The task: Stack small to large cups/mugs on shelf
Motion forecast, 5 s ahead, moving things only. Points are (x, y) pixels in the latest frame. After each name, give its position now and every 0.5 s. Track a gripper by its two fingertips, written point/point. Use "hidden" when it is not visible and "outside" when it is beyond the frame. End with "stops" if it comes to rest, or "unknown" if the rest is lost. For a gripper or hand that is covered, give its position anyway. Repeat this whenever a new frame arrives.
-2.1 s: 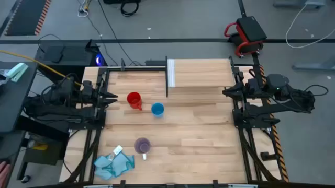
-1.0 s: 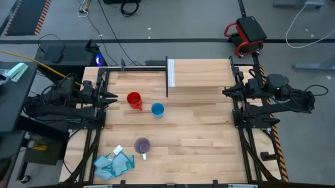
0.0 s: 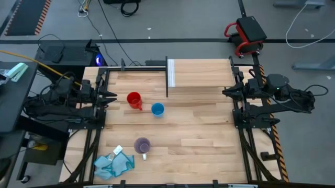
robot's left gripper: (118, 95)/(118, 98) (112, 89)/(111, 92) (112, 86)/(110, 89) (126, 91)/(125, 93) (131, 101)/(131, 104) (127, 101)/(128, 105) (126, 98)/(129, 101) (126, 97)/(129, 100) (123, 91)/(126, 93) (127, 94)/(130, 96) (129, 93)/(131, 95)
robot's right gripper: (221, 93)/(221, 91) (222, 92)/(222, 91) (226, 80)/(225, 80) (220, 81)/(219, 80) (198, 94)/(197, 93) (187, 101)/(188, 100) (180, 102)/(181, 100) (175, 102)/(177, 99) (173, 103)/(175, 100) (175, 104)/(177, 101) (176, 104)/(177, 101)

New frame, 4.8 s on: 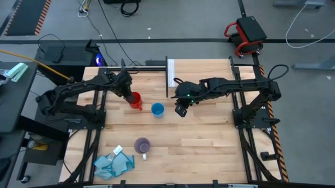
red mug: (135, 101) (135, 100) (144, 90) (153, 79) (165, 72) (175, 71) (177, 71) (177, 71) stops
robot's left gripper: (128, 94)/(131, 96) (129, 92)/(130, 93) (133, 89)/(133, 89) (142, 71)/(142, 71) (161, 61)/(161, 62) (171, 63)/(171, 63) (172, 62)/(172, 62) (173, 63)/(173, 63) (174, 64)/(174, 64) (174, 63)/(176, 65) (173, 60)/(175, 62)
robot's right gripper: (176, 104)/(177, 101) (176, 104)/(178, 101) (179, 105)/(181, 102) (188, 98)/(189, 95) (200, 91)/(202, 89) (204, 84)/(206, 82) (193, 76)/(194, 75) (188, 74)/(188, 74) (185, 76)/(186, 75) (185, 76)/(185, 75) (187, 78)/(187, 78)

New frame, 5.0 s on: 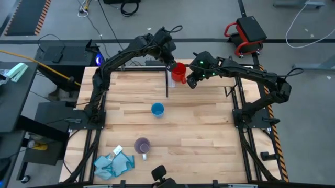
robot's left gripper: (173, 60)/(175, 62) (164, 68)/(166, 70) (169, 71)/(170, 73) (172, 70)/(173, 72) (167, 72)/(168, 74) (155, 77)/(156, 79) (154, 93)/(155, 94) (144, 105)/(146, 106) (151, 101)/(153, 103) (152, 104)/(154, 106) (154, 103)/(156, 106)
robot's right gripper: (187, 78)/(187, 78) (186, 80)/(186, 80) (185, 80)/(185, 80) (184, 81)/(184, 80) (187, 82)/(188, 82) (202, 83)/(202, 83) (213, 102)/(214, 101) (216, 110)/(216, 109) (213, 115)/(215, 111) (211, 113)/(212, 110) (210, 113)/(212, 110)

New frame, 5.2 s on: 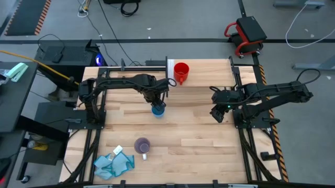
blue cup: (158, 110) (158, 110) (159, 110) (163, 110) (170, 104) (178, 91) (186, 80) (194, 69) (199, 68) (200, 70) (200, 81)
robot's left gripper: (154, 103)/(156, 105) (154, 104)/(156, 106) (156, 105)/(158, 107) (161, 105)/(161, 105) (167, 99)/(167, 99) (170, 82)/(170, 82) (181, 75)/(181, 75) (187, 63)/(187, 63) (193, 63)/(193, 63) (193, 62)/(193, 62) (196, 73)/(196, 73)
robot's right gripper: (210, 113)/(212, 110) (210, 113)/(211, 110) (209, 113)/(211, 110) (209, 113)/(211, 110) (209, 112)/(211, 109) (208, 104)/(210, 102) (208, 87)/(209, 85) (210, 75)/(210, 75) (211, 70)/(211, 70) (212, 71)/(212, 71) (220, 72)/(220, 72)

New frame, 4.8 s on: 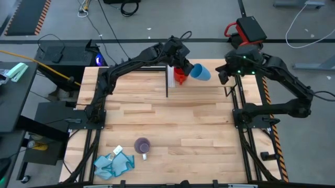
blue cup: (200, 72) (195, 96) (181, 114) (181, 123) (186, 125) stops
robot's left gripper: (194, 67)/(194, 67) (190, 92)/(190, 92) (177, 104)/(177, 104) (180, 117)/(180, 117) (185, 117)/(185, 117) (184, 117)/(184, 117) (184, 117)/(185, 118) (184, 116)/(185, 118) (171, 113)/(172, 116) (166, 117)/(167, 120) (166, 108)/(167, 110)
robot's right gripper: (216, 69)/(216, 69) (225, 83)/(225, 83) (213, 111)/(213, 111) (210, 122)/(210, 122) (209, 122)/(209, 122) (209, 122)/(209, 122) (209, 122)/(209, 121) (209, 122)/(209, 121) (202, 121)/(203, 120) (196, 118)/(197, 116) (196, 119)/(198, 115)

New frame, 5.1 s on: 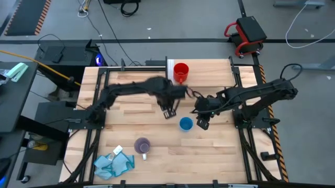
blue cup: (186, 124) (186, 124) (186, 124) (186, 124) (186, 124) (187, 123) (199, 111) (204, 68) (203, 65) (200, 68) (200, 68)
robot's left gripper: (166, 105)/(167, 107) (157, 87)/(158, 88) (144, 101)/(145, 102) (141, 112)/(142, 113) (144, 113)/(145, 114) (145, 113)/(145, 113) stops
robot's right gripper: (197, 118)/(198, 115) (197, 116)/(199, 113) (193, 119)/(195, 116) (191, 122)/(193, 119) (189, 123)/(191, 119) (190, 117)/(191, 117) (201, 105)/(201, 104) (209, 64)/(209, 64) (208, 60)/(208, 60) (205, 62)/(205, 62) (205, 63)/(205, 63)

